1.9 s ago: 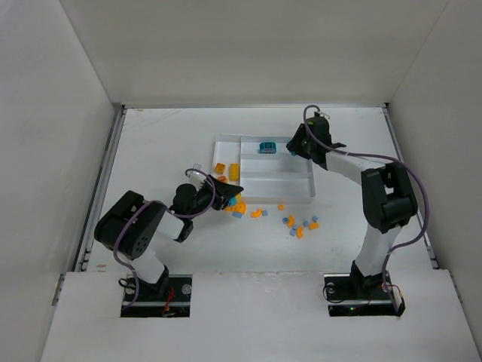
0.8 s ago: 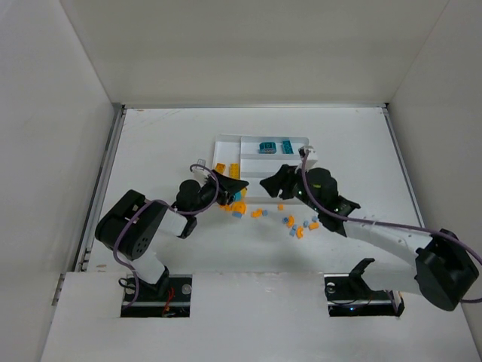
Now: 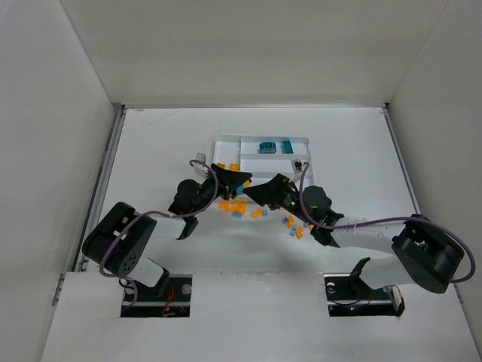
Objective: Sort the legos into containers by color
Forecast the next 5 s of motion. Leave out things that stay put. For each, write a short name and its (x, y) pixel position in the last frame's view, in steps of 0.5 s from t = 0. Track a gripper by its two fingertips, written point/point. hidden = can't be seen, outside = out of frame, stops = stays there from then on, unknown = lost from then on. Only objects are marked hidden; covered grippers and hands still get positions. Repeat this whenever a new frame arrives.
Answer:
small teal brick: (237, 186) (239, 187) (239, 186) (242, 183) (243, 181) (243, 179) (242, 176) (243, 176) (245, 177) (244, 171) (243, 164)
small teal brick: (240, 190) (242, 192) (242, 191) (247, 190) (248, 189) (248, 188) (247, 187) (248, 187) (251, 188) (257, 184) (263, 180)
yellow-orange flat brick: (246, 183) (248, 184) (248, 183) (249, 179) (249, 178) (249, 177) (249, 176) (249, 176) (251, 178) (257, 174) (263, 170)
robot's left gripper: (250, 179)/(251, 174) (253, 180)/(254, 176) (253, 179)/(253, 174) (244, 179)/(246, 173) (243, 180)/(245, 173) (242, 180)/(243, 175) (241, 180)/(243, 177) (242, 181)/(244, 177) (243, 183)/(245, 179) (241, 183)/(242, 180) (242, 169)/(244, 165)
robot's right gripper: (244, 189)/(251, 191) (244, 188)/(248, 190) (245, 185)/(248, 186) (250, 183)/(252, 184) (251, 183)/(253, 185) (251, 180)/(252, 182) (250, 181)/(251, 184) (251, 181)/(252, 184) (255, 181)/(256, 183) (264, 171)/(264, 173) (267, 174)/(268, 176)

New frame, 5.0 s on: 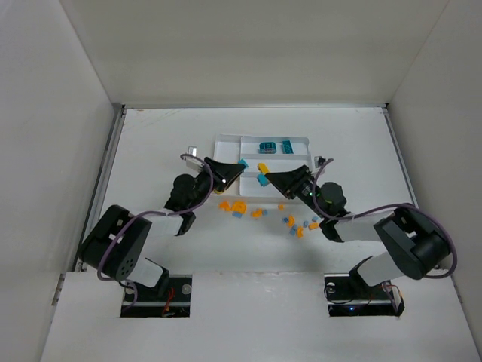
small teal brick: (242, 164) (251, 149) (253, 140) (250, 145) (249, 148) (249, 148) (249, 148) (249, 148) (249, 148) (249, 148) hidden
small teal brick: (263, 179) (273, 181) (272, 185) (270, 187) (267, 184) (265, 181) (262, 180) (260, 179) (239, 179) (224, 165) (221, 165)
yellow-orange flat brick: (264, 170) (276, 171) (273, 175) (272, 177) (268, 174) (266, 171) (263, 169) (262, 168) (265, 162) (232, 154) (225, 152)
robot's left gripper: (242, 169)/(244, 165) (250, 153)/(253, 149) (251, 144)/(256, 141) (245, 154)/(254, 149) (252, 179)/(259, 174) (258, 180)/(261, 174) (260, 181)/(263, 176) (259, 179)/(262, 175) (240, 181)/(242, 176) (225, 168)/(227, 165) (218, 170)/(221, 167)
robot's right gripper: (267, 174)/(268, 176) (277, 175)/(280, 177) (274, 179)/(278, 181) (273, 181)/(277, 183) (270, 177)/(272, 180) (268, 176)/(270, 179) (265, 173)/(266, 177) (265, 172)/(265, 176) (268, 165)/(269, 170) (234, 156)/(238, 160) (225, 150)/(233, 155)

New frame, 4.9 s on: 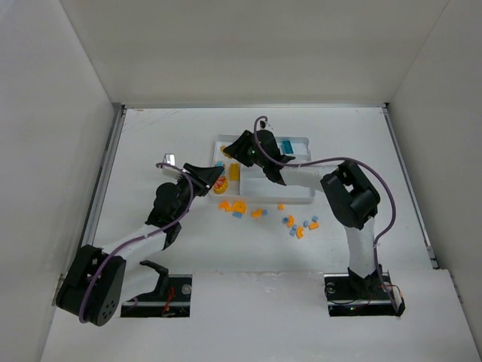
small teal brick: (219, 166) (227, 162) (250, 143) hidden hidden hidden (257, 150) stops
robot's left gripper: (218, 170)/(222, 167) (226, 166)/(230, 163) (246, 147)/(252, 144) (253, 145)/(260, 143) (255, 144)/(263, 144) (259, 148)/(274, 148) (244, 149)/(250, 148) (225, 192)/(231, 192) (229, 209)/(236, 210) (231, 213)/(239, 214) (230, 215)/(240, 216)
robot's right gripper: (225, 150)/(232, 154) (248, 154)/(252, 157) (281, 163)/(286, 165) (286, 166)/(294, 168) (288, 166)/(295, 168) (287, 166)/(296, 168) (285, 171)/(287, 171) (262, 197)/(264, 197) (262, 213)/(270, 211) stops

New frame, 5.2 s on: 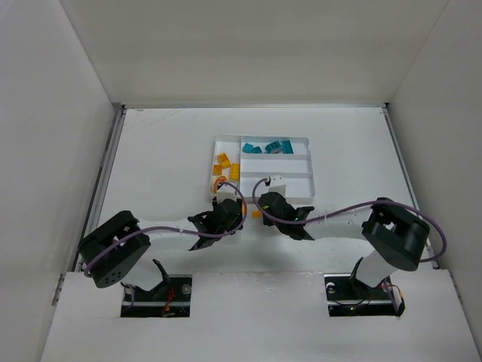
robot's left gripper: (231, 214)/(241, 216) (234, 212)/(245, 214) (234, 211)/(245, 212) (234, 211)/(245, 212) (234, 212)/(246, 214) (234, 214)/(242, 215) (235, 209)/(243, 210) (248, 168)/(255, 168) (248, 159)/(255, 159) (248, 162)/(260, 162) (246, 172)/(258, 172)
robot's right gripper: (264, 211)/(267, 210) (261, 190)/(264, 189) (261, 170)/(264, 170) (257, 166)/(267, 166) (263, 166)/(273, 167) (272, 169)/(283, 170) (283, 194)/(289, 195) (284, 209)/(291, 209) (283, 215)/(292, 215) (282, 218)/(290, 218) (279, 217)/(286, 217)

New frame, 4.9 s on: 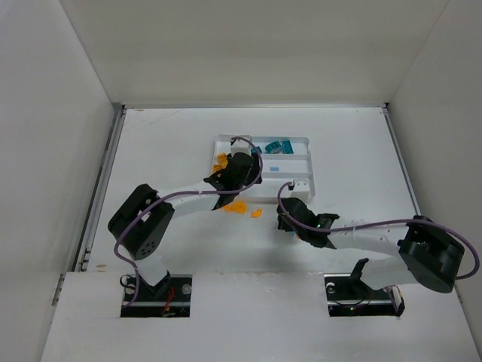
robot's left gripper: (248, 170)/(260, 170) (238, 182)/(250, 182) (232, 186)/(243, 186) (245, 195)/(255, 196) (270, 227)/(279, 231) (278, 239)/(289, 245) (286, 235)/(296, 241) (291, 231)/(297, 235) (282, 224)/(286, 226) (265, 172)/(269, 173) (255, 158)/(259, 158)
robot's right gripper: (279, 217)/(287, 216) (278, 217)/(282, 217) (276, 220)/(280, 219) (281, 191)/(284, 191) (287, 164)/(290, 164) (283, 162)/(294, 163) (291, 180)/(300, 181) (295, 184)/(304, 186) (303, 189)/(310, 191) (318, 196)/(324, 199) (305, 210)/(314, 213)

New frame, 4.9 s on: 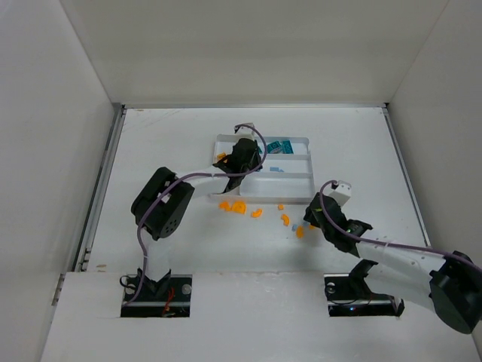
robot's left gripper: (256, 158)/(260, 158) (251, 160)/(259, 159) (254, 174)/(264, 174) (251, 199)/(261, 201) (241, 199)/(250, 201) (241, 201)/(250, 204) (242, 203)/(251, 205) (244, 204)/(254, 206) (247, 206)/(256, 208) (245, 204)/(254, 207) (243, 203)/(252, 205)
robot's right gripper: (307, 209)/(317, 212) (309, 213)/(319, 216) (313, 212)/(320, 214) (315, 216)/(320, 220) (311, 211)/(315, 215) (303, 211)/(308, 216) (297, 203)/(302, 207) (309, 211)/(316, 220) (310, 211)/(315, 217) (307, 207)/(310, 211) (289, 211)/(292, 213)

